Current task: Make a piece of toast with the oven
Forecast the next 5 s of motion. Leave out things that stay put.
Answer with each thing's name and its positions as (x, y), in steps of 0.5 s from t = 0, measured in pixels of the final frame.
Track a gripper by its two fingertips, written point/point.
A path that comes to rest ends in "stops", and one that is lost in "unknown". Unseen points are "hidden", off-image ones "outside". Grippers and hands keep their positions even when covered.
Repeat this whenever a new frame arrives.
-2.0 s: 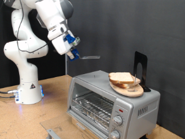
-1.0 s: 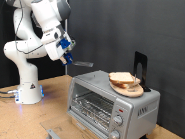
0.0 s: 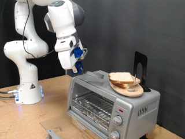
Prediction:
metal spatula with black handle and blue block: (85, 69) (87, 68) (89, 67) (91, 67) (92, 65) (94, 67) (97, 70) (101, 71) (104, 73) (106, 73) (107, 73)
slice of white bread: (121, 78) (122, 78) (122, 77) (122, 77) (123, 76) (125, 77) (127, 78) (128, 78) stops
gripper: (76, 71)/(78, 67) (80, 71)/(82, 67) (82, 72)/(85, 68) (83, 69)/(86, 65) (84, 67)/(86, 63) (86, 69)/(88, 65) (89, 71)/(92, 67) (95, 73)/(97, 70) (100, 76)/(101, 73) (104, 75)/(104, 72) (103, 76)/(105, 73)

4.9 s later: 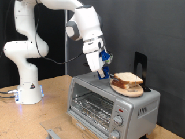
metal spatula with black handle and blue block: (107, 73) (107, 73) (110, 70) (108, 64) (105, 59) (98, 57) (84, 58) (76, 58) (68, 65) (62, 80) (59, 90)
slice of white bread: (129, 78) (129, 78) (131, 73) (129, 66) (125, 60) (115, 58) (101, 60) (92, 60) (84, 66) (78, 82) (75, 93)
gripper: (103, 76)/(105, 73) (103, 76)/(105, 73) (106, 73)/(107, 70) (104, 67)/(106, 64) (99, 61)/(101, 57) (94, 61)/(96, 58) (75, 62)/(79, 58) (66, 63)/(70, 60) (60, 69)/(64, 65) (54, 86)/(58, 81) (53, 96)/(56, 91)

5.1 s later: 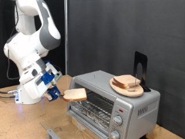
metal spatula with black handle and blue block: (59, 92) (58, 96) (58, 98) (59, 100) (62, 102) (67, 100) (72, 97) (75, 93) (69, 98) (64, 98) (66, 97)
slice of white bread: (75, 95) (74, 99) (74, 100) (76, 102) (79, 103) (85, 102) (89, 100) (91, 97) (86, 102) (87, 103) (90, 101)
gripper: (52, 98)/(56, 93) (51, 102)/(55, 97) (51, 103)/(55, 98) (52, 104)/(54, 99) (56, 107)/(57, 102) (63, 106)/(62, 101) (72, 101)/(71, 97) (73, 97)/(72, 93) (67, 101)/(66, 96) (62, 101)/(61, 96) (60, 101)/(60, 96)

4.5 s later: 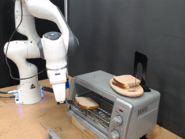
metal spatula with black handle and blue block: (64, 98) (66, 97) (68, 96) (70, 97) (72, 97) (66, 96) (59, 95) (51, 94) (51, 86) (53, 77) (64, 66)
slice of white bread: (87, 103) (90, 101) (94, 100) (95, 101) stops
gripper: (62, 101)/(61, 96) (60, 101)/(60, 96) (65, 99)/(65, 94) (67, 100)/(67, 95) (69, 100)/(69, 95) (64, 101)/(64, 96) (54, 99)/(54, 94) (46, 98)/(48, 93) (46, 90)/(48, 86) (49, 77)/(50, 74) (62, 71)/(62, 67)

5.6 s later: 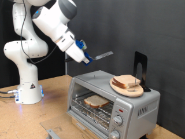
metal spatula with black handle and blue block: (89, 58) (100, 58) (100, 64) (99, 71) (100, 72) stops
gripper: (87, 62)/(86, 59) (99, 61)/(97, 58) (98, 65)/(97, 62) (97, 73)/(96, 70) (98, 76)/(96, 71) (97, 70)/(95, 64) (93, 66)/(91, 60) (75, 64)/(74, 58) (56, 64)/(58, 58) (53, 64)/(59, 56) (44, 74)/(52, 63)

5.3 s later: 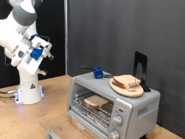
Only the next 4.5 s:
glass oven door with grey handle: (71, 131) (71, 131) (71, 131) (71, 131) (71, 131) (71, 131) (71, 131) (71, 131) (71, 129) (72, 124)
gripper: (46, 73)/(52, 60) (43, 76)/(49, 60) (32, 81)/(39, 63) (31, 89)/(37, 71) (29, 104)/(40, 88) (27, 123)/(39, 107) (31, 133)/(42, 117) (47, 131)/(56, 116) (51, 124)/(58, 108) (51, 113)/(57, 97)

